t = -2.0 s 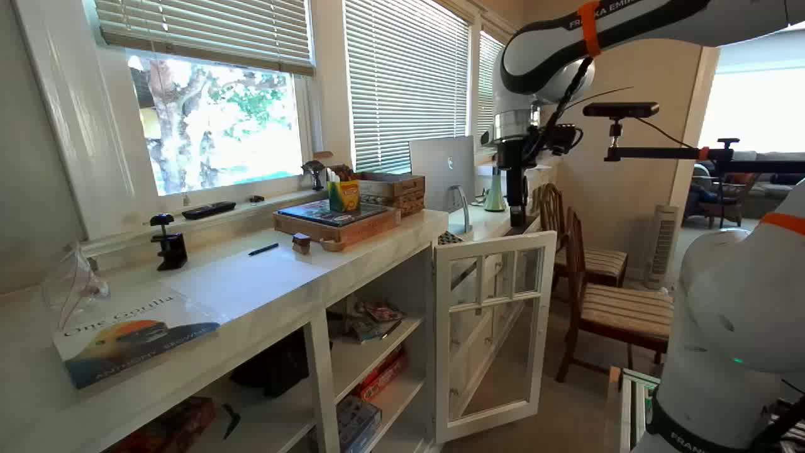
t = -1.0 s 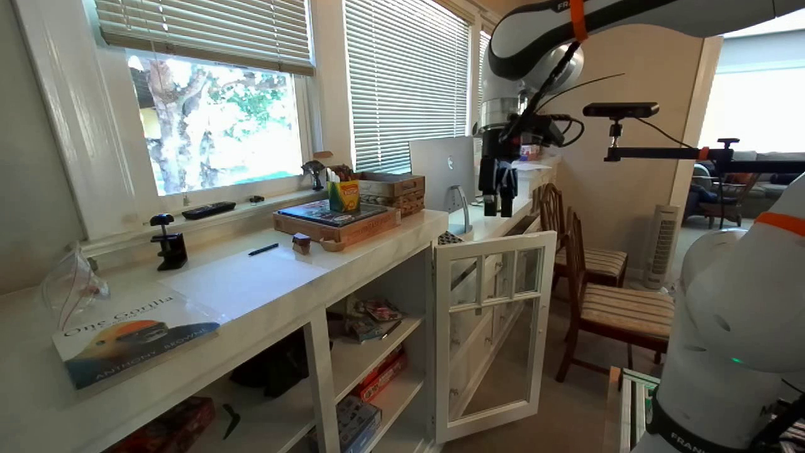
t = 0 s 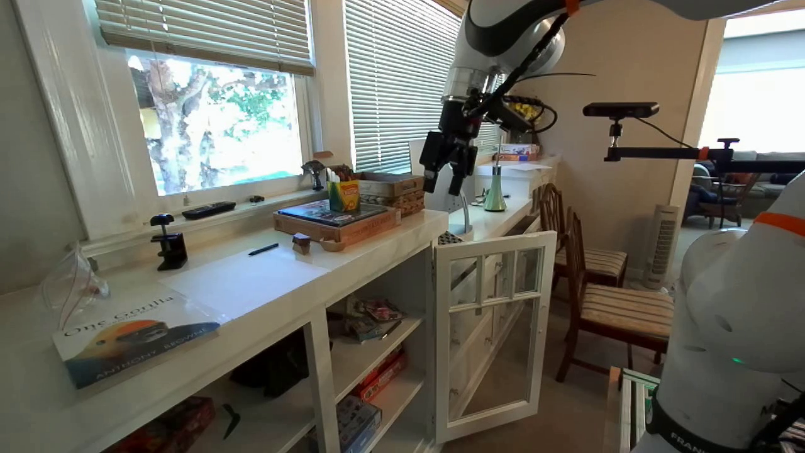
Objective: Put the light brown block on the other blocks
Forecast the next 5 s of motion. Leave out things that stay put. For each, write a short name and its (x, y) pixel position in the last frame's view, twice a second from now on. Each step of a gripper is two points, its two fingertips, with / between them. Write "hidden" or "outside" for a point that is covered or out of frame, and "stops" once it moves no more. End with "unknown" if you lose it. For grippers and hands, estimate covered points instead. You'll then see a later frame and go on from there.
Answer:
gripper: (453, 196)/(430, 194) (430, 184)/(404, 181) (392, 179)/(368, 180) (379, 185)/(355, 190) (373, 194)/(350, 202) (372, 210)/(346, 219) (369, 214)/(343, 222) (355, 223)/(330, 233) (352, 230)/(327, 241) (349, 239)/(324, 251) (348, 243)/(324, 254)

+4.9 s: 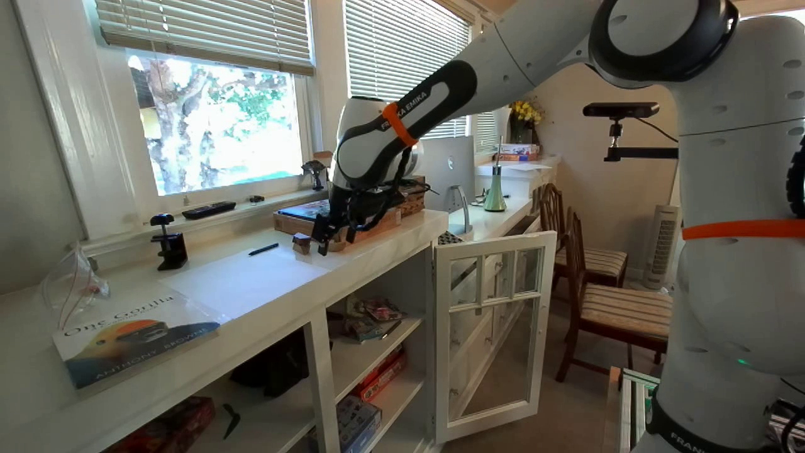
light brown wooden block: (332, 244) (333, 245) (330, 240) (325, 231) (319, 223) (313, 218) (309, 220) (308, 224) stops
gripper: (349, 242)/(324, 254) (343, 249)/(328, 256) (334, 251)/(330, 253) (328, 242)/(324, 244) (326, 226)/(323, 227) (319, 222)/(315, 224) (314, 224)/(311, 227) (313, 229)/(310, 231) stops

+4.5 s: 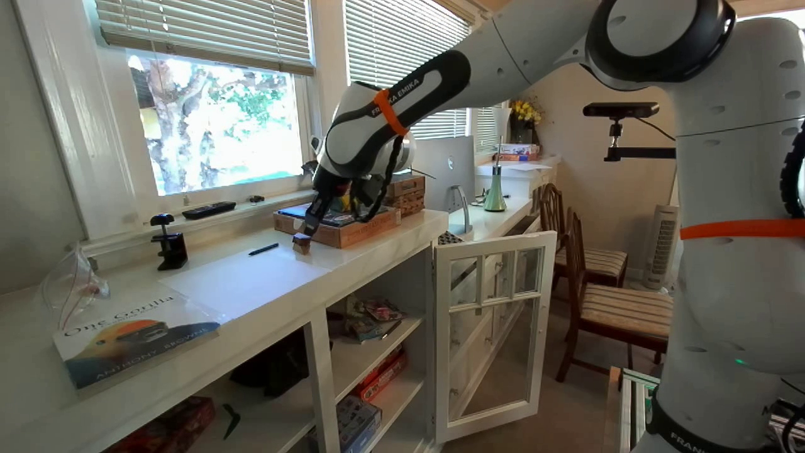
light brown wooden block: (306, 228) (306, 229) (306, 230) (306, 230) (304, 231) (304, 230) (304, 231) (303, 232) (302, 234) (299, 238) (295, 242)

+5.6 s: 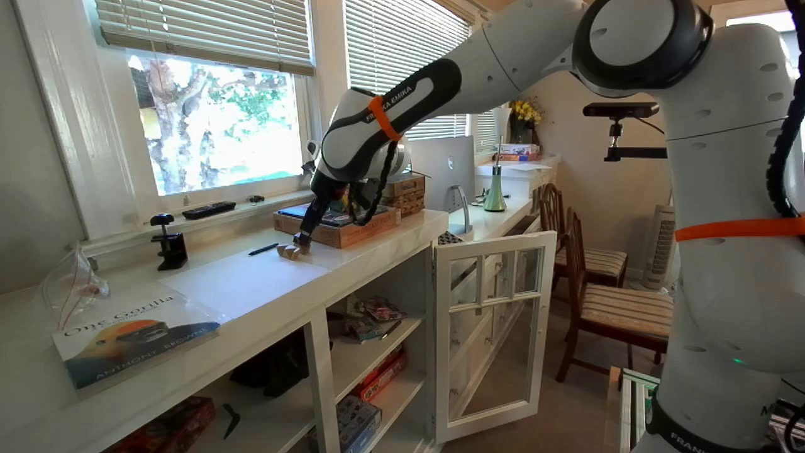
gripper: (314, 226)/(304, 241) (318, 219)/(305, 236) (333, 221)/(316, 233) (334, 227)/(307, 236) (322, 239)/(286, 246) (319, 248)/(282, 255) (315, 252)/(278, 256) (308, 254)/(280, 256) (296, 254)/(290, 255) (293, 253)/(288, 253) (301, 237)/(296, 237)

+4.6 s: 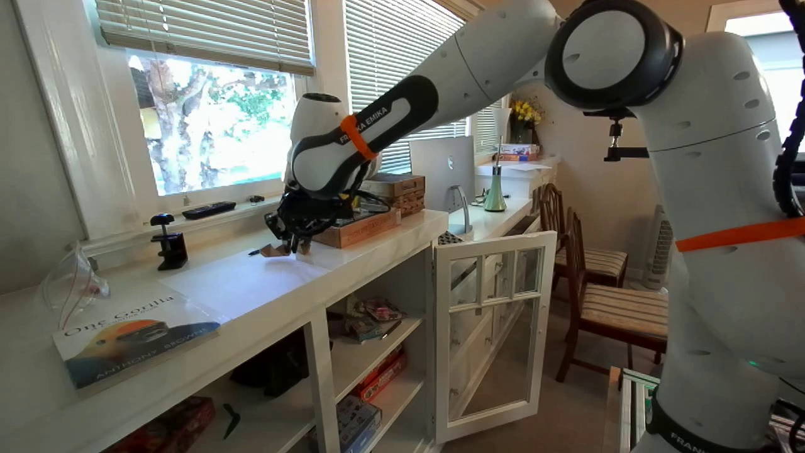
light brown wooden block: (274, 250) (282, 241) (290, 232) (297, 227) (301, 230) (303, 230) (308, 234) (316, 240) (323, 245) stops
gripper: (293, 251)/(288, 251) (303, 234)/(299, 234) (312, 228)/(307, 228) (318, 229)/(314, 229) (322, 229)/(318, 229) (324, 231)/(319, 231) (327, 230)/(318, 231) (331, 228)/(313, 229) (332, 230)/(315, 231) (337, 232)/(316, 234) (339, 234)/(320, 237)

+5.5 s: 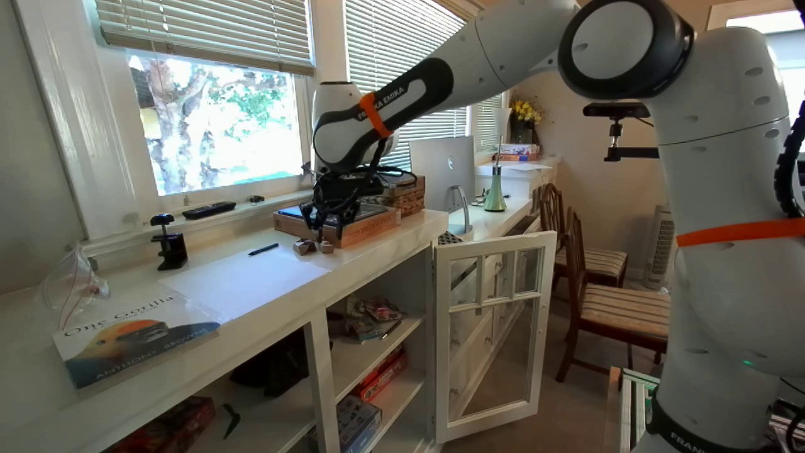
gripper: (339, 238)/(321, 241) (338, 241)/(321, 245) (338, 244)/(320, 249) (332, 244)/(322, 246) (326, 232)/(317, 234) (318, 224)/(309, 226) (313, 229)/(304, 231) (315, 231)/(303, 233) (329, 231)/(302, 238) (335, 238)/(312, 245) (336, 243)/(320, 249)

